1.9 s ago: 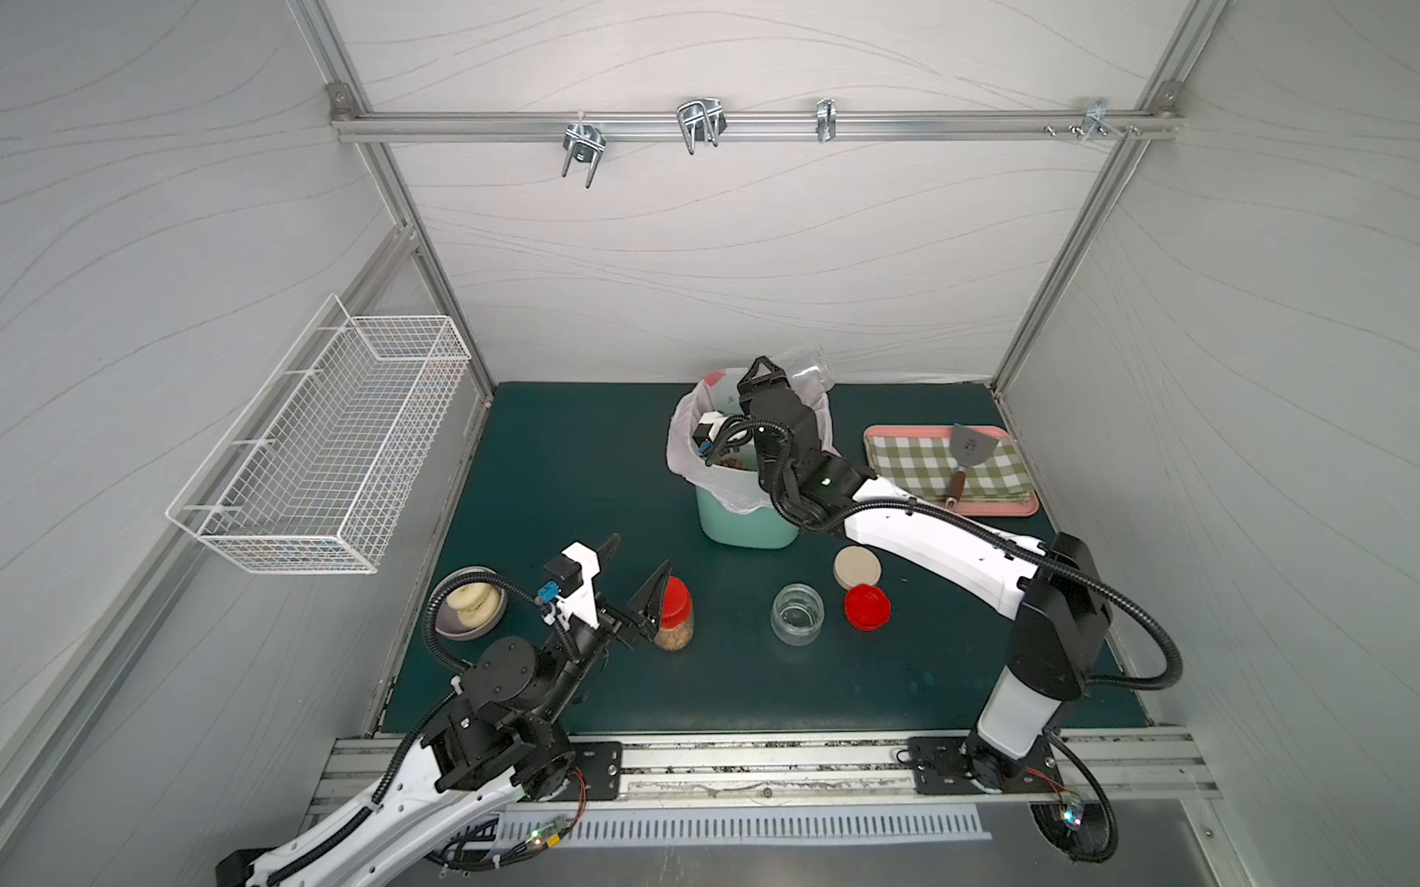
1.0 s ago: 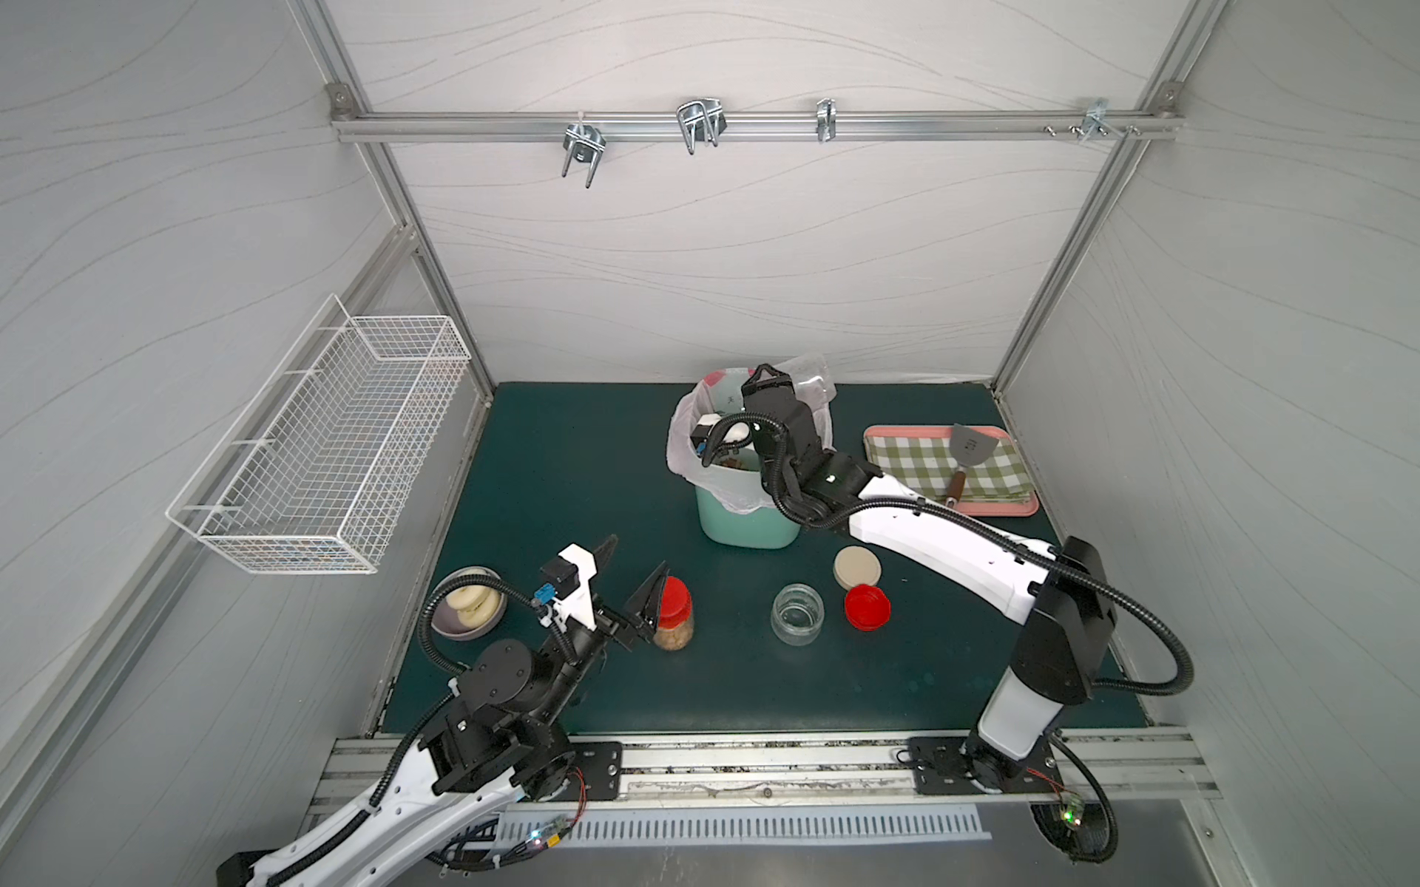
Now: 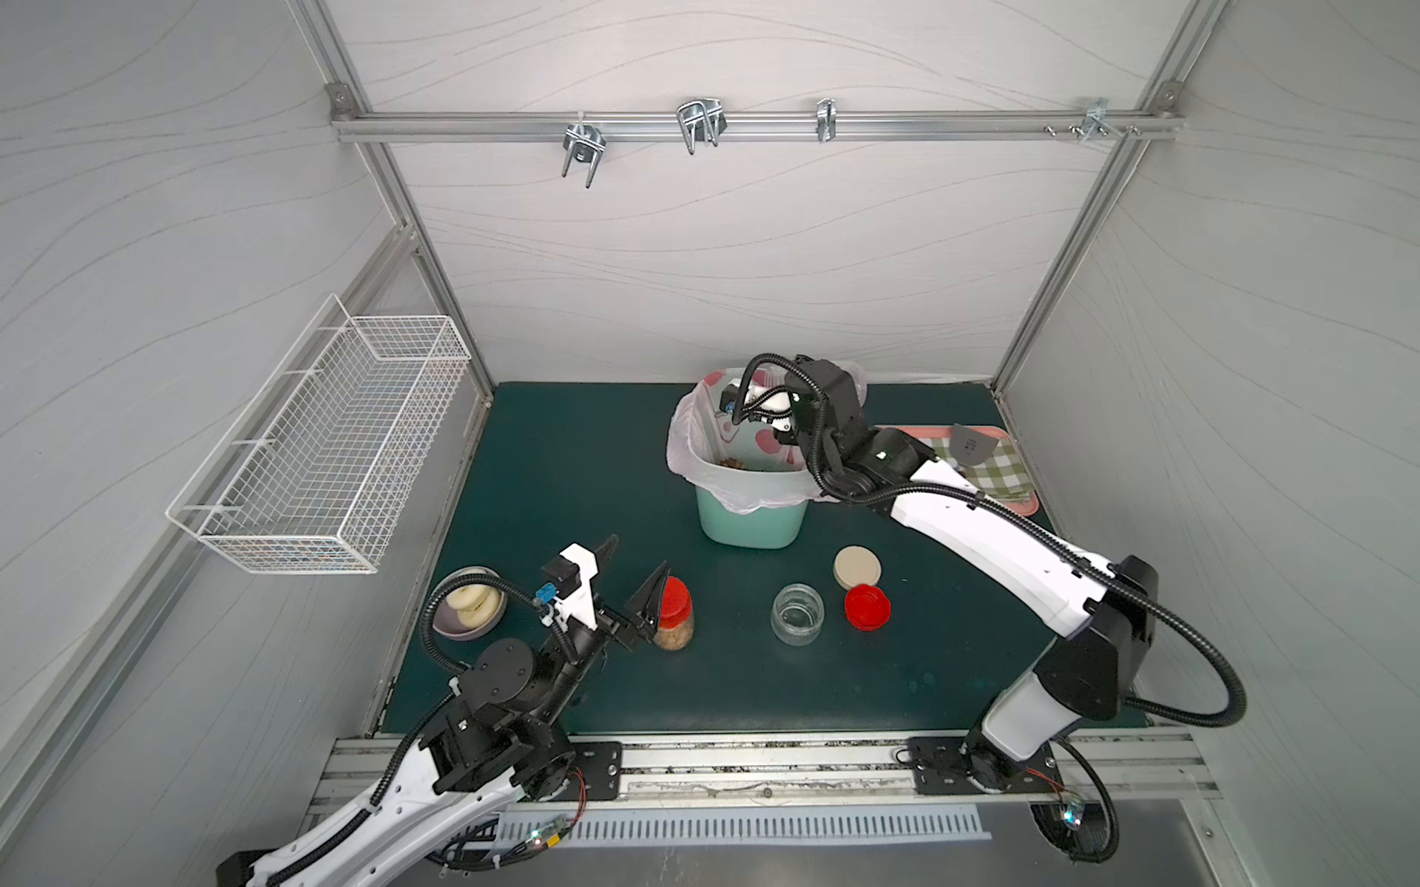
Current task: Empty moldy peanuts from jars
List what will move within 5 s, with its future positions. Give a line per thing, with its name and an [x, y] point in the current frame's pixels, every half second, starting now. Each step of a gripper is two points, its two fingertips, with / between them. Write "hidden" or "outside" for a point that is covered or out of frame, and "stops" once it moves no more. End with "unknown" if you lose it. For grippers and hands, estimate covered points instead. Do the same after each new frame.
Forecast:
clear empty plastic jar: [830, 388] [835, 394] [829, 414] [812, 464] [801, 515] [797, 536] [798, 539] [792, 542] [786, 544] stops
left gripper: [617, 534]/[668, 561] [618, 534]/[669, 561] [622, 533]/[671, 561] [627, 532]/[675, 561] [634, 531]/[678, 556] [679, 516]/[716, 537] [717, 509]/[743, 523] [745, 506]/[764, 525] [758, 510]/[771, 532] [768, 515]/[774, 539] [767, 519]/[771, 541]
right gripper: [812, 375]/[814, 412] [820, 386]/[803, 414] [827, 409]/[796, 428] [824, 463]/[784, 477] [816, 514]/[775, 525] [814, 536]/[776, 552] [814, 539]/[778, 557] [805, 537]/[777, 562] [799, 536]/[774, 564] stops

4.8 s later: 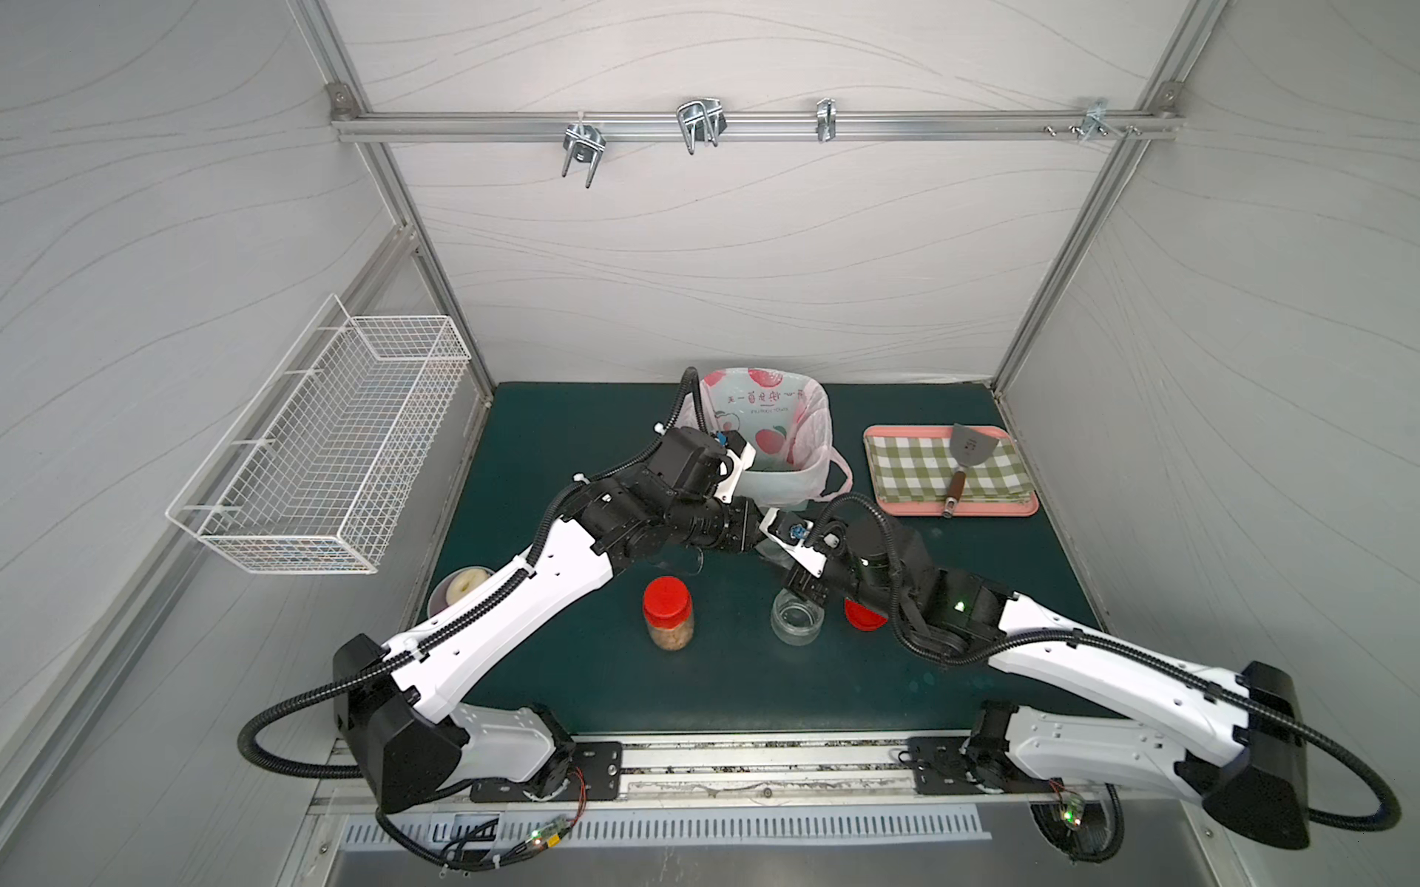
clear empty plastic jar: [777, 543] [775, 543] [768, 542] [752, 551] [734, 573] [733, 594] [738, 608] stops
left gripper: [768, 519]/[772, 541] [766, 519]/[769, 541] [762, 518]/[758, 543] [754, 531]/[739, 558] [745, 557]/[719, 581] [750, 579]/[717, 596] [759, 592]/[718, 603] stops
right gripper: [792, 532]/[770, 565] [794, 527]/[768, 575] [804, 526]/[771, 564] [836, 534]/[802, 547] [868, 549]/[841, 554] stops

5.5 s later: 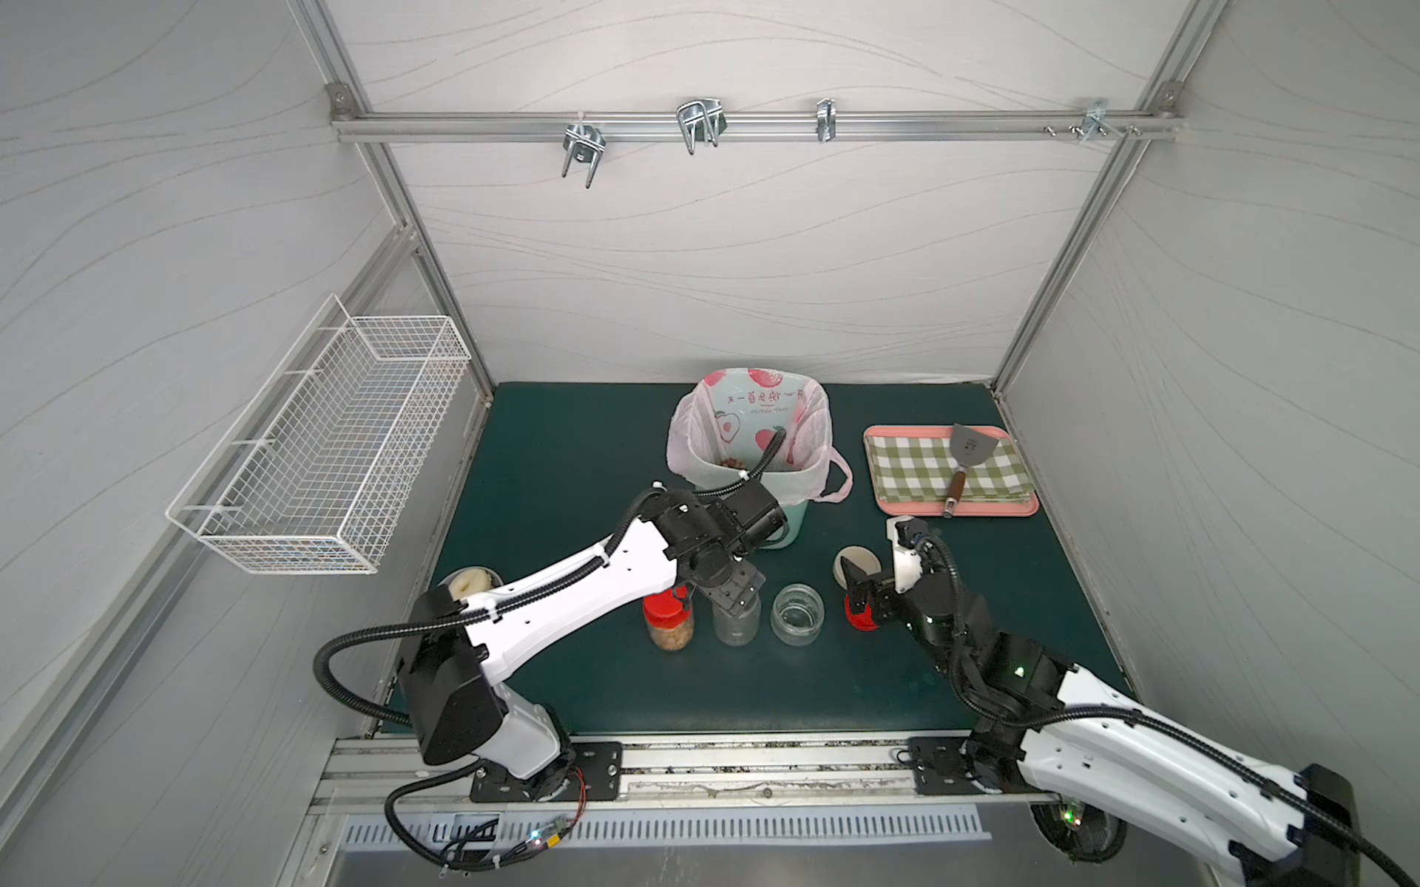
left gripper: [766, 579]/[717, 608] [714, 557]/[700, 570] [663, 535]/[684, 532] [618, 526]/[653, 519] [595, 539]/[626, 526] [571, 552]/[599, 532] [556, 557]/[581, 534] stops
right gripper: [867, 550]/[841, 557] [872, 547]/[846, 552] [877, 544]/[850, 547] [852, 544]/[825, 551] [792, 557]/[764, 577] [732, 569]/[703, 602] [694, 583]/[663, 620] [670, 597]/[637, 632] stops

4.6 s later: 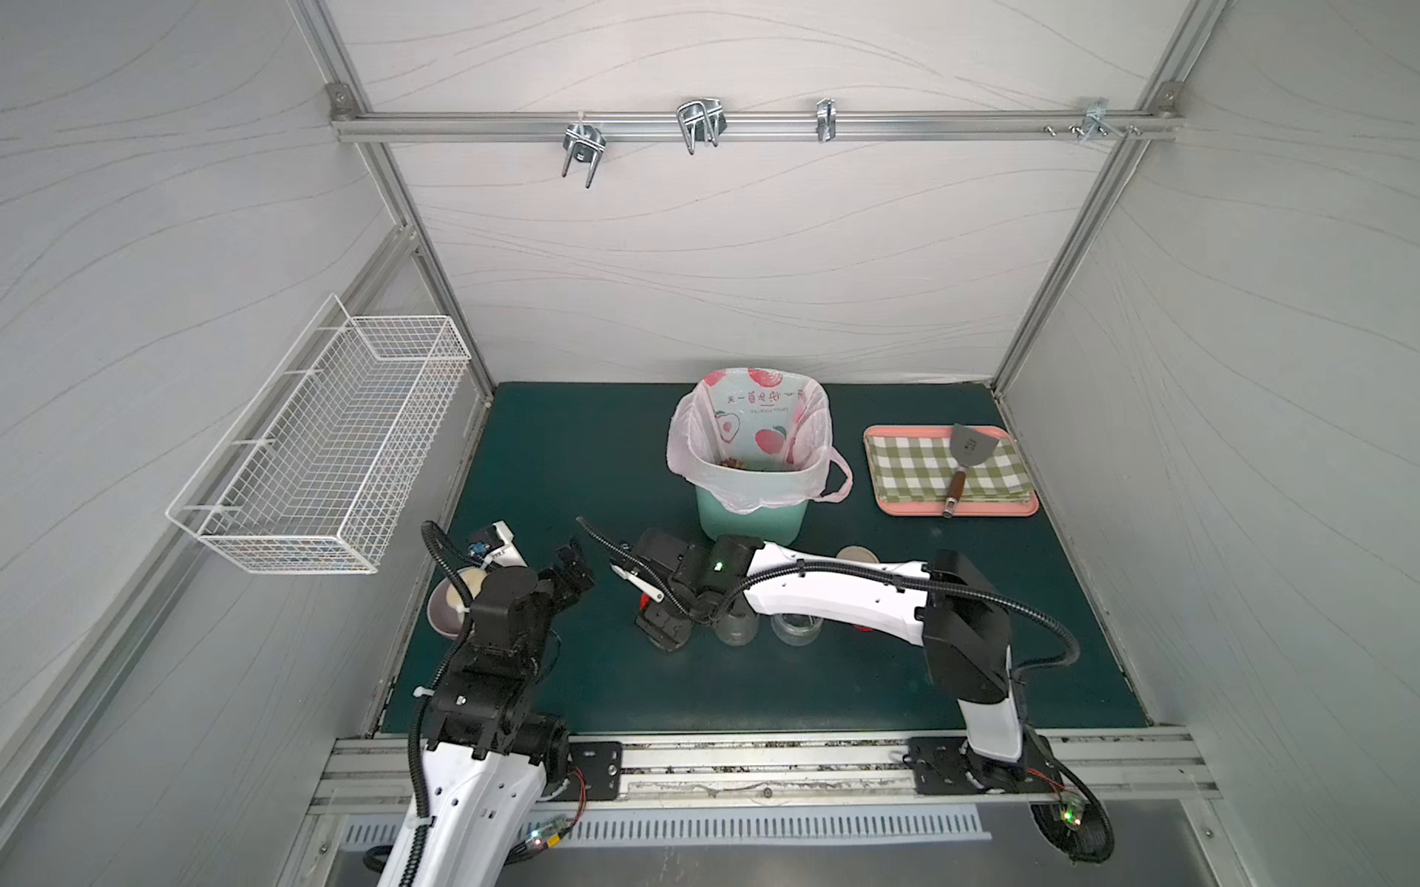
red-lidded jar of peanuts: [666, 614] [666, 614] [670, 611] [701, 577] [774, 550] [787, 559] [779, 569] [765, 571] [752, 567] [743, 558] [731, 550]
left gripper: [555, 557]/[577, 537] [556, 557]/[579, 537] [564, 554]/[592, 537] [596, 540]/[637, 548] [683, 557]/[724, 601] [713, 559]/[753, 610] [728, 563]/[766, 614] [732, 569]/[771, 615] [729, 572]/[770, 614] [720, 569]/[763, 604] [706, 566]/[754, 593]
right gripper: [674, 601]/[637, 623] [676, 603]/[638, 621] [681, 599]/[645, 616] [712, 560]/[683, 584] [787, 531]/[759, 557] [802, 537]/[775, 566] [794, 547]/[766, 577] [781, 549]/[753, 582] [775, 542]/[742, 583] [793, 530]/[757, 579] [806, 517]/[769, 566]

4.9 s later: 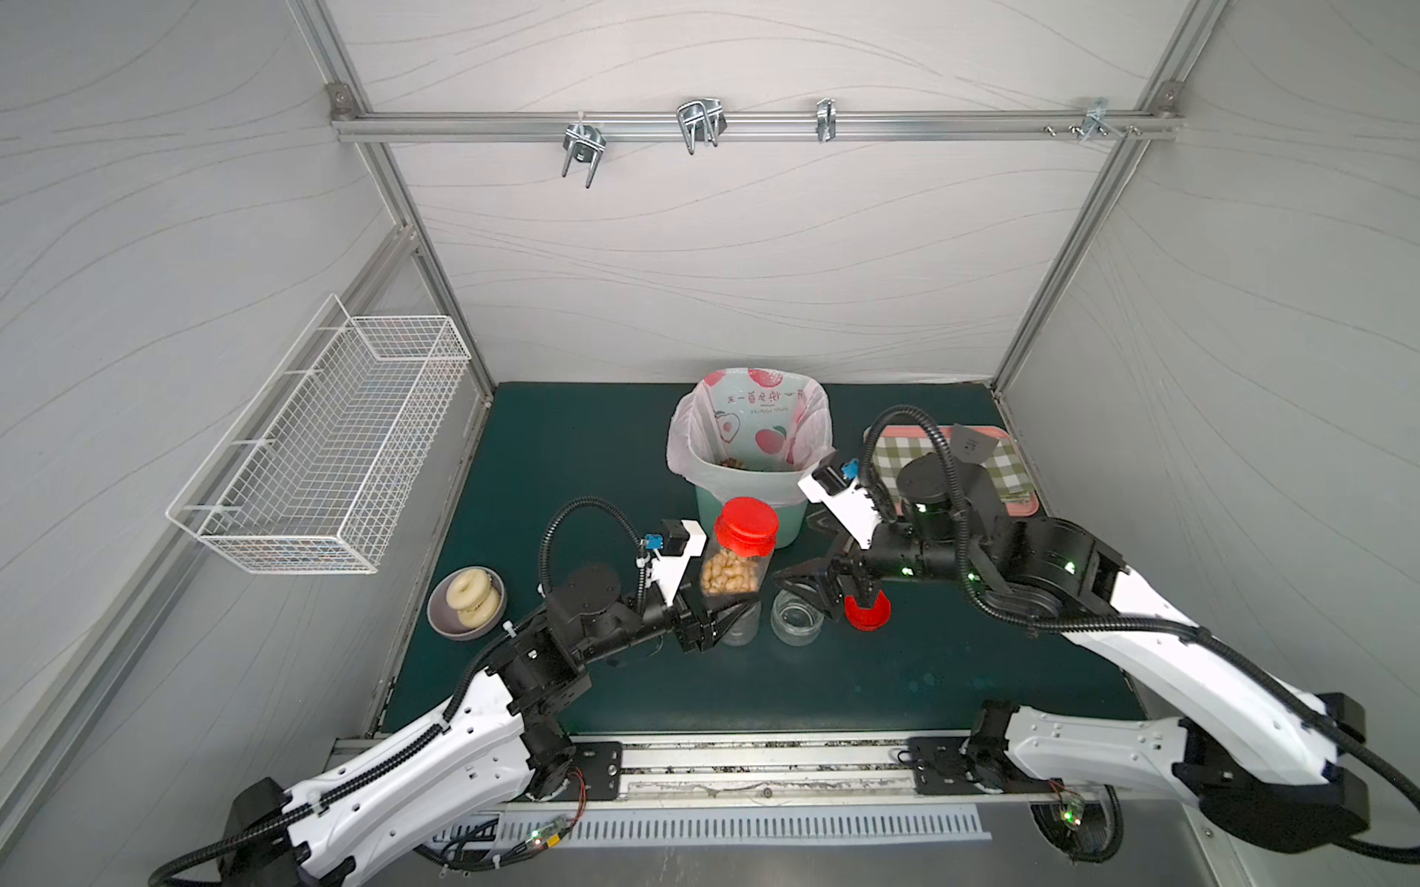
red-lidded jar of peanuts: [737, 552] [716, 543] [708, 539] [717, 537] [715, 537] [711, 535] stops
left gripper: [712, 568]/[759, 597] [690, 563]/[741, 584] [681, 561]/[734, 579] [688, 557]/[741, 575] [688, 557]/[742, 574] [684, 557]/[737, 574] stops
right gripper: [805, 521]/[768, 577] [807, 507]/[772, 537] [809, 501]/[776, 529] [787, 510]/[746, 550] [761, 498]/[718, 537] [745, 487]/[698, 522] [734, 481]/[686, 517] [723, 477]/[674, 506] [717, 477]/[668, 503] stops

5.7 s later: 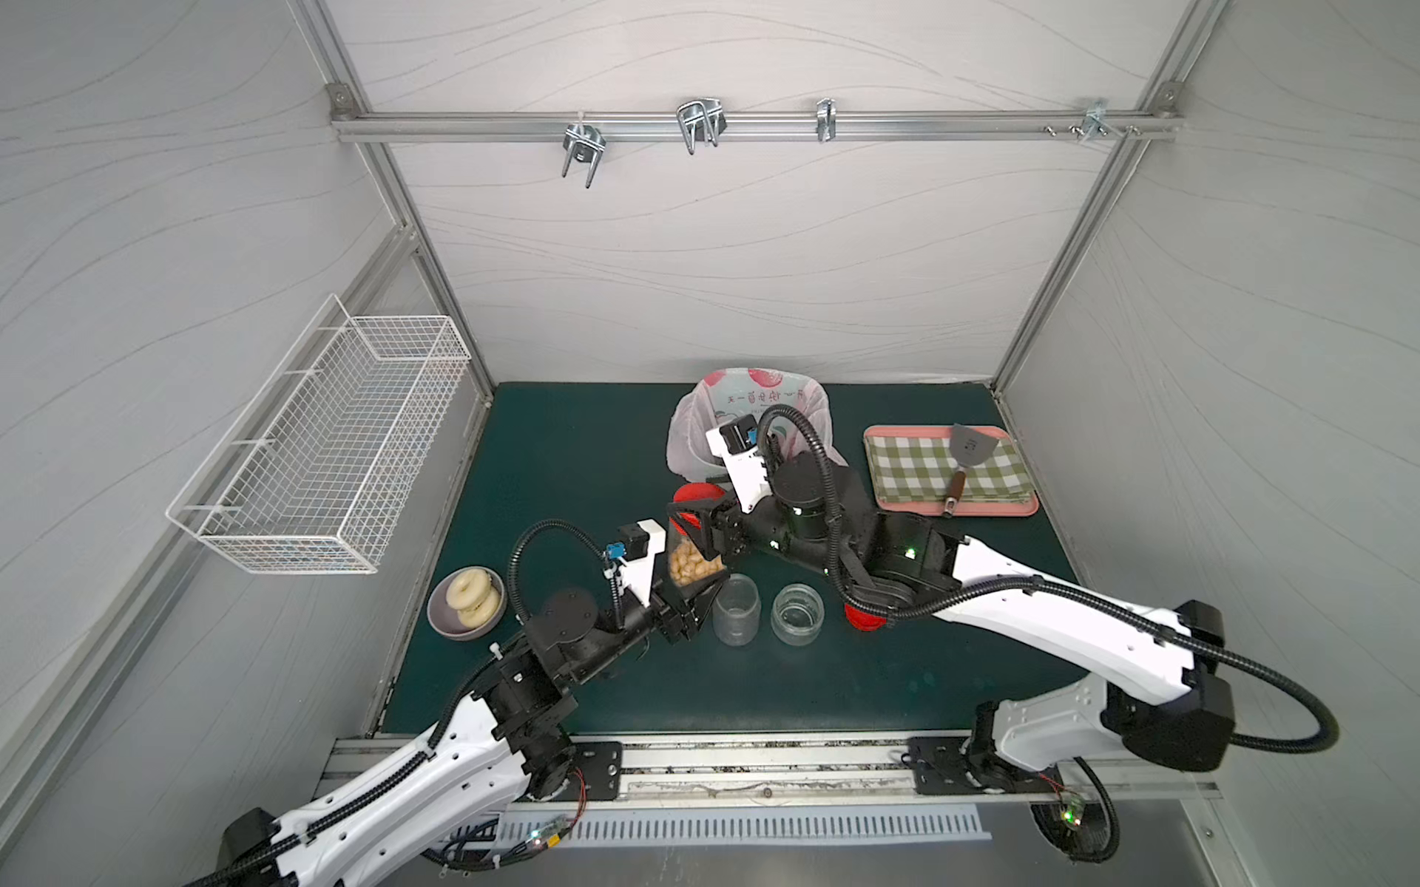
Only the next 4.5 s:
red-lidded jar of peanuts: [697, 537] [703, 539] [712, 543] [723, 557] [723, 557] [712, 546] [703, 532] [695, 532] stops
left gripper: [670, 559]/[725, 574] [674, 563]/[732, 581] [683, 568]/[741, 588] [697, 579]/[752, 608] [695, 579]/[750, 605] [683, 568]/[741, 590] [677, 557]/[732, 572] [670, 557]/[723, 570] stops
right gripper: [710, 486]/[670, 508] [717, 486]/[677, 512] [703, 483]/[690, 521] [695, 506]/[699, 552] [752, 506]/[737, 554] [788, 501]/[754, 539] [777, 468]/[730, 497] [728, 472]/[683, 490] [703, 481]/[659, 503] [700, 483]/[659, 503]

